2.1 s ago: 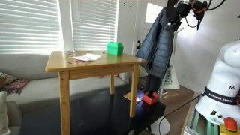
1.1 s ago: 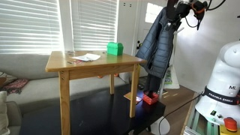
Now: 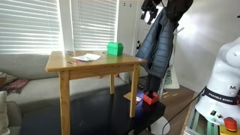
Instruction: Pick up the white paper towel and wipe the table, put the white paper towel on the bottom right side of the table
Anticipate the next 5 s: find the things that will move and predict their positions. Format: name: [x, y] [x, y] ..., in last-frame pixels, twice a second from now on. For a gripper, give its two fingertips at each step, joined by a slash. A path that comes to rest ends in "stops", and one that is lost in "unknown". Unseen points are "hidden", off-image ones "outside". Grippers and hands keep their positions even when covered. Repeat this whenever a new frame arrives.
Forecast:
gripper: [149, 24]/[142, 20] [139, 26]/[130, 22] [133, 28]/[123, 24] [133, 28]/[123, 24] [125, 25]/[115, 21] [113, 24]/[104, 22] [113, 25]/[103, 23] [104, 33]/[95, 33] [93, 44]/[84, 45] [90, 50]/[80, 51] [89, 53]/[80, 55]

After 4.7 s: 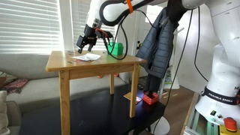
white paper towel: [87, 57] [87, 57] [86, 57] [85, 56] [83, 53] [89, 45] [98, 43] [101, 44] [101, 48] [101, 51] [99, 51]
gripper: [89, 51]/[80, 53] [89, 54]/[81, 57] [88, 56]/[81, 59] [86, 57]/[82, 59] [83, 53]/[82, 53] [86, 42]/[86, 42] [99, 42]/[99, 42] [101, 43]/[100, 43] [102, 47]/[102, 47] [101, 53]/[101, 53] [99, 53]/[99, 53]

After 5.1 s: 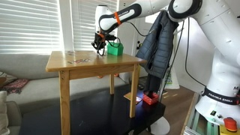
white paper towel: [99, 51] [94, 52] [91, 52] [94, 52] [92, 52] [91, 52] [91, 52] [89, 52] [92, 51] [91, 52] [93, 51]
gripper: [98, 53]/[98, 53] [93, 52]/[93, 52] [89, 52]/[89, 52] [93, 53]/[93, 53] [91, 52]/[90, 52] [91, 53]/[91, 53] [90, 52]/[89, 52] [88, 53]/[88, 53] [92, 53]/[92, 53] [89, 52]/[89, 52] [92, 53]/[92, 53]

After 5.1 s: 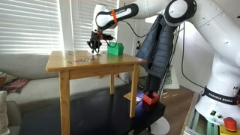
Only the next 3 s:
white paper towel: [94, 51] [101, 48] [109, 49] [115, 54] [120, 56] [121, 56] [121, 57]
gripper: [93, 53]/[93, 53] [100, 46]/[100, 46] [107, 48]/[107, 48] [113, 54]/[112, 54] [118, 55]/[118, 55] [122, 55]/[119, 54] [125, 48]/[115, 46]

